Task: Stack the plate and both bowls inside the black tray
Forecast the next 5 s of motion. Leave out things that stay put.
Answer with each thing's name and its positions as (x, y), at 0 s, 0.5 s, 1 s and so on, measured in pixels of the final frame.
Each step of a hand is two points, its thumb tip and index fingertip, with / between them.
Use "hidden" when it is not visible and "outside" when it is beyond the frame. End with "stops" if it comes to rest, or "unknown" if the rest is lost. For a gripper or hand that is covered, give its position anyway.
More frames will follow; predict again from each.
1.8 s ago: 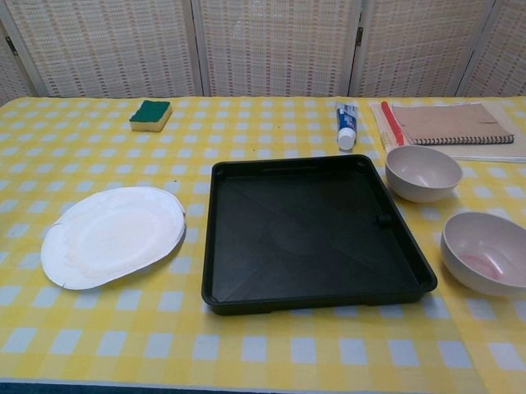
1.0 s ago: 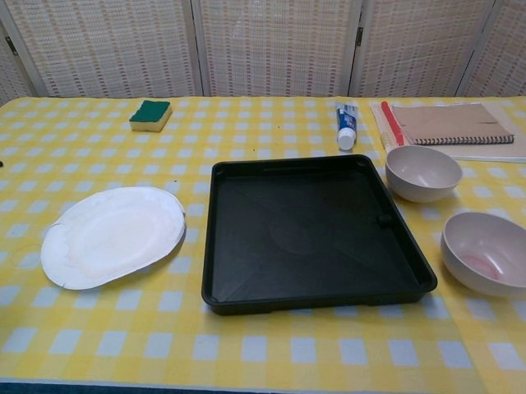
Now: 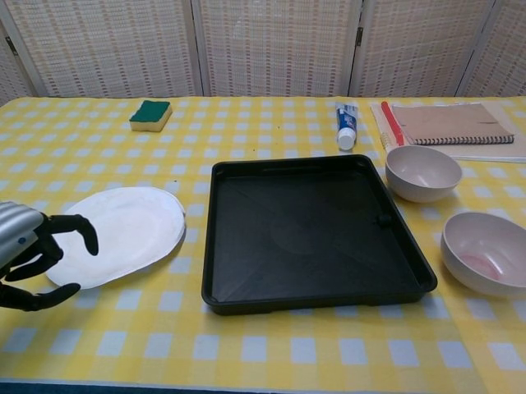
white paper plate: (113, 237) (113, 237) (113, 237) (116, 220) (119, 184) (182, 166) (243, 179) (274, 197) (282, 210) (284, 218) (284, 218)
left robot hand: (79, 286)/(94, 254) (105, 291)/(118, 260) (110, 284)/(119, 257) (95, 252)/(98, 241) (79, 207)/(79, 200) (138, 183)/(139, 176) (210, 193)/(211, 187) (251, 213)/(254, 208) (260, 246)/(288, 190) (234, 262)/(277, 163) outside

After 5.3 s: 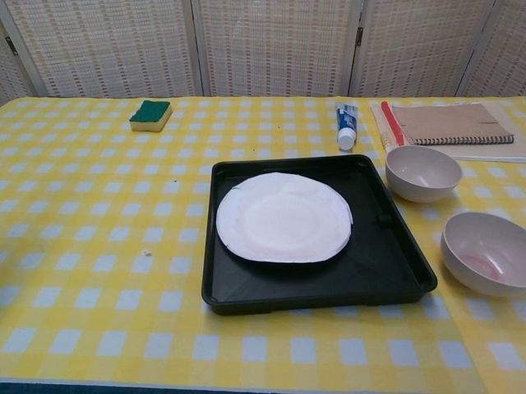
beige bowl with pink stain: (491, 254) (491, 254) (488, 251) (482, 246) (470, 199) (388, 176) (313, 187) (292, 201) stops
right robot hand: outside outside (524, 283)/(520, 266) (524, 278)/(522, 267) (520, 227)/(516, 216) (431, 196)/(426, 185) (342, 204)/(337, 194) (324, 212)/(311, 191) (371, 203)/(330, 149) (466, 172)/(442, 151) (467, 184)/(456, 175)

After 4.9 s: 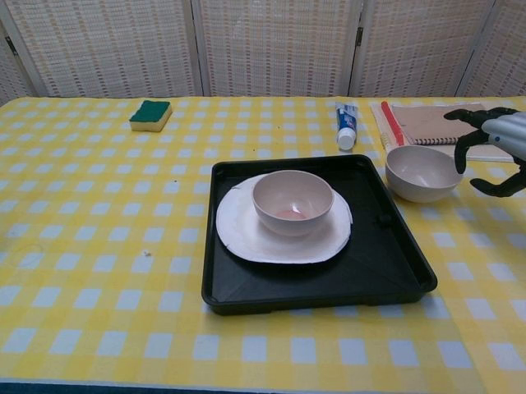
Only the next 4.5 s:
plain beige bowl: (423, 173) (423, 173) (423, 173) (422, 159) (374, 142) (320, 158) (293, 176) (291, 188) (293, 195) (293, 195)
right robot hand: (472, 181)/(460, 172) (454, 189)/(445, 180) (442, 193)/(438, 184) (444, 175)/(441, 165) (404, 160)/(400, 149) (349, 178)/(346, 167) (322, 195)/(317, 185) (325, 204)/(314, 190) (384, 192)/(359, 149) (459, 171)/(424, 89)

